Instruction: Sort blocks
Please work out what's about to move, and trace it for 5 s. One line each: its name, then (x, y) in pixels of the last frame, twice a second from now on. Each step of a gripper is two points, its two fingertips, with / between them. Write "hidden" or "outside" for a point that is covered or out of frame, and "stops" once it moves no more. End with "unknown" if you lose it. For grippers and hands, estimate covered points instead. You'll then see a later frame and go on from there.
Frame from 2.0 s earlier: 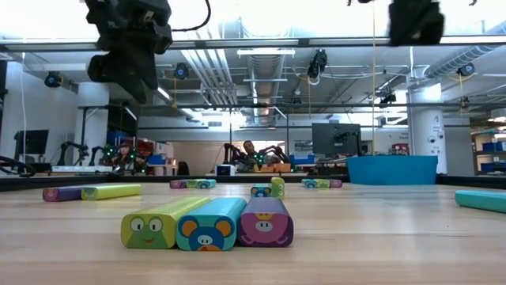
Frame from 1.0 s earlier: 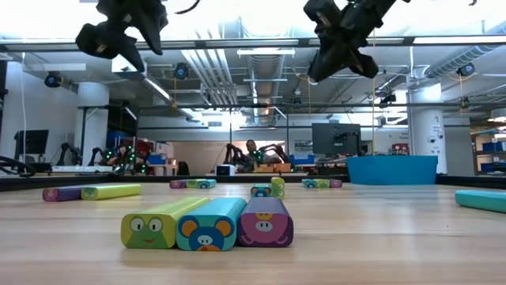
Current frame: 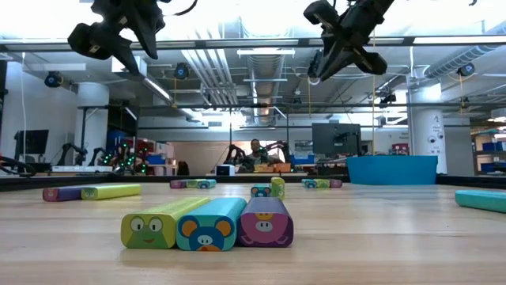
purple wooden block: (75, 192) (75, 192) (75, 192) (75, 192) (75, 192) (75, 192) (75, 192) (75, 192) (73, 192) (75, 174) (77, 156)
left gripper: (138, 75)/(155, 59) (138, 77)/(157, 61) (135, 77)/(154, 61) (116, 82)/(135, 69) (84, 113)/(103, 108) (71, 148)/(90, 145) (60, 179)/(78, 179) (55, 197)/(71, 200) (55, 198)/(70, 200) (60, 179)/(73, 180) (64, 160)/(76, 159)
right gripper: (315, 77)/(322, 81) (308, 69)/(314, 72) (311, 48)/(315, 52) (313, 51)/(317, 54) (325, 55)/(330, 58) (327, 55)/(332, 57) (328, 55)/(334, 57) (328, 55)/(334, 58) (328, 55)/(334, 59) (326, 55)/(332, 58) (324, 55)/(329, 58)

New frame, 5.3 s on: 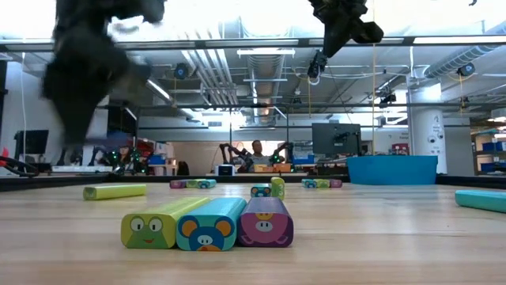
purple wooden block: (78, 146) (190, 42) (208, 54) (221, 59) (227, 52) (272, 83) (345, 116) hidden hidden hidden hidden
left gripper: (67, 148)/(77, 146) (172, 56)/(181, 51) (190, 68)/(199, 63) (205, 72)/(213, 67) (213, 65)/(221, 60) (204, 70)/(213, 65) (188, 77)/(199, 72) stops
right gripper: (323, 55)/(328, 58) (273, 40)/(278, 44) (242, 36)/(254, 53) (225, 36)/(238, 58) (227, 42)/(235, 57) (270, 75)/(278, 82) (342, 108)/(349, 108) (367, 139)/(374, 139) (383, 158)/(389, 158) (385, 160)/(390, 160) (385, 162)/(391, 162)

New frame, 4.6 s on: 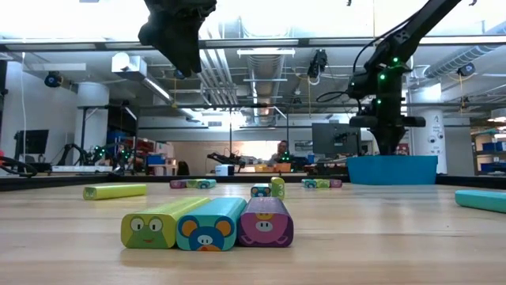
left gripper: (188, 78)/(199, 72) (188, 78)/(199, 72) (188, 78)/(198, 73) (188, 78)/(199, 73) (188, 78)/(199, 72) (188, 78)/(199, 73) (188, 78)/(199, 73) (181, 77)/(194, 70) (172, 76)/(187, 66) (172, 76)/(187, 66) (187, 71)/(199, 60)
right gripper: (385, 160)/(391, 160) (385, 162)/(391, 162) (381, 157)/(389, 157) (371, 138)/(382, 139) (366, 109)/(375, 111) (372, 142)/(376, 142) (385, 144)/(388, 144) (352, 111)/(355, 113) (307, 70)/(310, 74) (306, 66)/(309, 70) (306, 43)/(309, 46)

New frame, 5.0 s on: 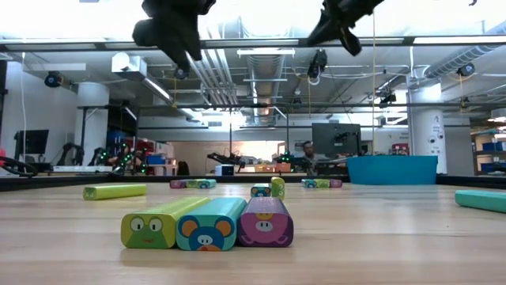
green frog block: (115, 192) (115, 192) (115, 192) (115, 192) (115, 192) (111, 192) (117, 185) (200, 86) (218, 70) (223, 67) (223, 66)
left gripper: (187, 71)/(199, 60) (192, 90)/(201, 85) (161, 109)/(176, 105) (130, 128)/(151, 124) (117, 166)/(141, 166) (105, 196)/(126, 199) (113, 188)/(123, 191) (195, 90)/(203, 88) (214, 74)/(222, 72) (220, 72)/(228, 69) (221, 71)/(229, 68)
right gripper: (306, 43)/(309, 46) (331, 46)/(335, 49) (350, 59)/(355, 61) (369, 71)/(374, 73) (370, 74)/(375, 75) (370, 74)/(375, 75) (354, 70)/(359, 73) (301, 51)/(306, 58) (246, 36)/(257, 60) (229, 45)/(240, 70) (227, 53)/(233, 68)

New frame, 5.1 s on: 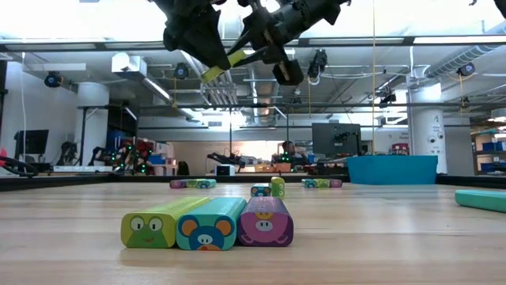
green frog block: (223, 66) (265, 76) (468, 10) hidden hidden hidden hidden hidden hidden hidden hidden
left gripper: (221, 71)/(229, 68) (216, 74)/(226, 67) (213, 75)/(221, 68) (212, 78)/(220, 73) (210, 79)/(219, 75) (208, 80)/(217, 75) (203, 84)/(212, 76) (190, 83)/(198, 68) (168, 67)/(179, 51) (145, 66)/(170, 59) (147, 103)/(190, 82)
right gripper: (227, 55)/(232, 67) (266, 63)/(277, 71) outside outside outside outside outside (350, 26)/(354, 28) (333, 58)/(338, 61) (335, 70)/(340, 72) (330, 66)/(334, 69)

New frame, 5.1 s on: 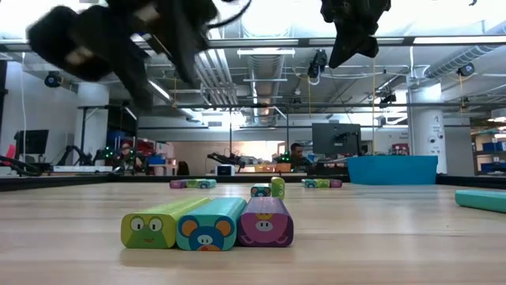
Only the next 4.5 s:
green frog block: (164, 222) (164, 222) (164, 222) (160, 222) (154, 222) (149, 222) (149, 222) (145, 223) (138, 224) (127, 226)
left gripper: (147, 111)/(195, 86) (177, 170)/(222, 164) (160, 191)/(209, 191) (148, 183)/(197, 183) (139, 170)/(187, 170) (135, 164)/(184, 163) (153, 188)/(208, 185) (143, 198)/(202, 196) (116, 199)/(177, 200) (102, 207)/(165, 209)
right gripper: (329, 66)/(333, 69) (329, 66)/(333, 69) (329, 66)/(333, 69) (329, 66)/(333, 70) (329, 67)/(333, 71) (330, 68)/(334, 71) (330, 69)/(334, 72) (330, 72)/(334, 75) (328, 76)/(333, 79) (325, 91)/(330, 94)

